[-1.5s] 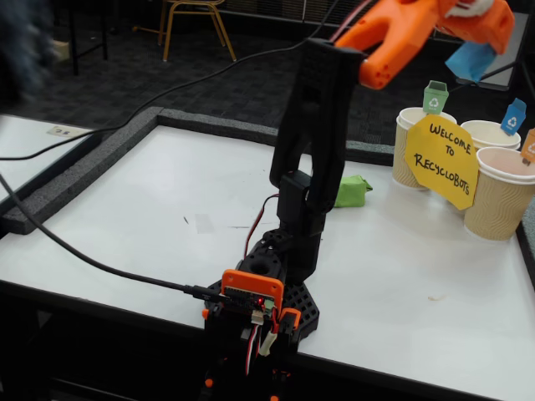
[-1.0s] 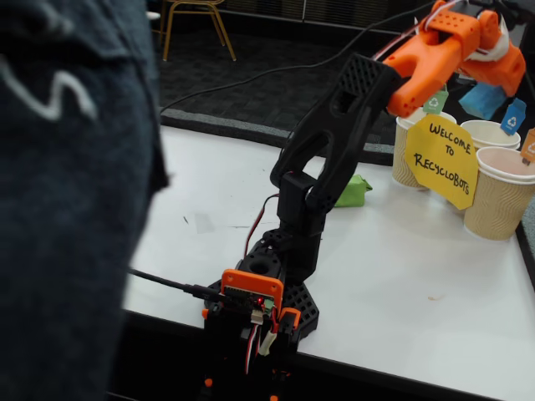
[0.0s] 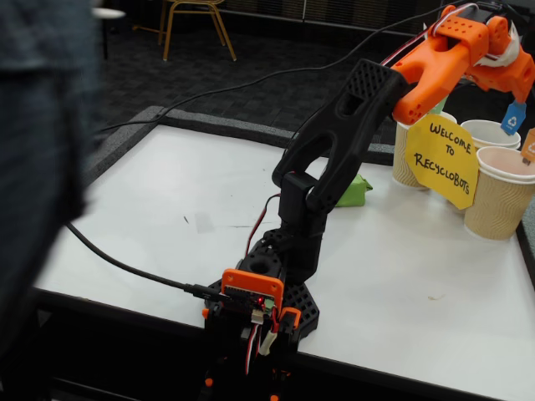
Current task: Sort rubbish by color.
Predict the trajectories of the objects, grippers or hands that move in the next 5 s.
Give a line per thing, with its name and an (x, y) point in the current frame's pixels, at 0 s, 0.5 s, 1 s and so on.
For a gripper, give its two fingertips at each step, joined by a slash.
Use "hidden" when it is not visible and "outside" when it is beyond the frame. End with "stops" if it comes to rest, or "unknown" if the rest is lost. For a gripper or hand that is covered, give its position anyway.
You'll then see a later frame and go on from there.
green paper wad: (348, 191) (348, 191) (348, 191) (348, 191) (348, 191) (348, 191) (348, 191) (348, 191) (349, 192) (351, 192) (354, 174)
gripper: (522, 99)/(507, 93) (500, 76)/(500, 76) (457, 93)/(456, 93) (396, 129)/(395, 129) (354, 140)/(354, 140) (348, 150)/(347, 150) (338, 166)/(338, 166) (344, 180)/(344, 180) (354, 191)/(345, 175) (350, 211)/(345, 205) (351, 199)/(349, 196)

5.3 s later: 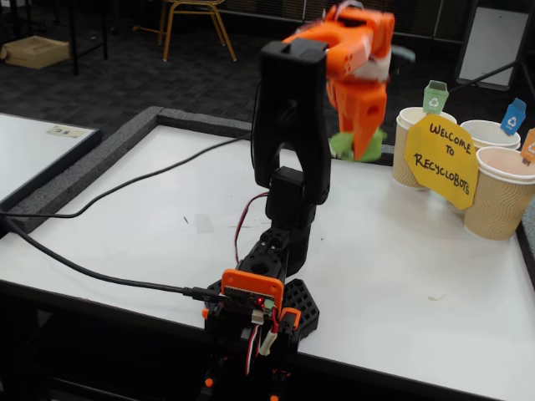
green paper wad: (358, 145) (374, 92) (387, 55) (400, 42) (410, 30) (428, 33) (431, 59) (435, 75) hidden hidden hidden
gripper: (358, 158)/(356, 155) (376, 105)/(374, 101) (396, 66)/(393, 62) (408, 51)/(403, 48) (417, 38)/(413, 35) (438, 39)/(434, 37) (438, 65)/(434, 63) (445, 75)/(441, 72) (449, 76)/(433, 66) (436, 95)/(436, 95) (420, 73)/(420, 73)

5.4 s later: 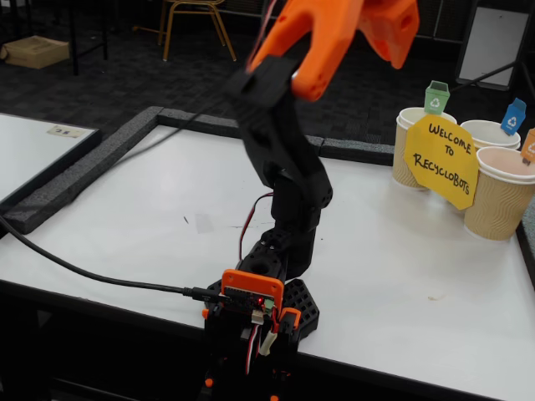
gripper: (398, 67)/(398, 67) (376, 63)/(376, 63) (391, 84)/(391, 84) (354, 93)/(354, 93) (319, 105)/(319, 105) (314, 135)/(314, 135) (315, 168)/(316, 166) (314, 188)/(314, 186) (311, 202)/(312, 199) (304, 221)/(310, 204) (304, 221)/(307, 213)

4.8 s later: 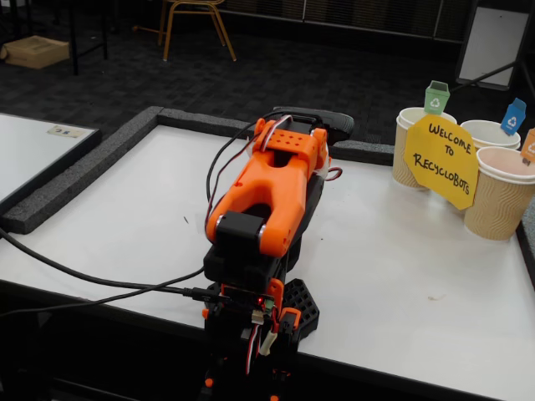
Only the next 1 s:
gripper: (304, 221)/(308, 208) (304, 220)/(304, 219) (304, 220)/(304, 220)

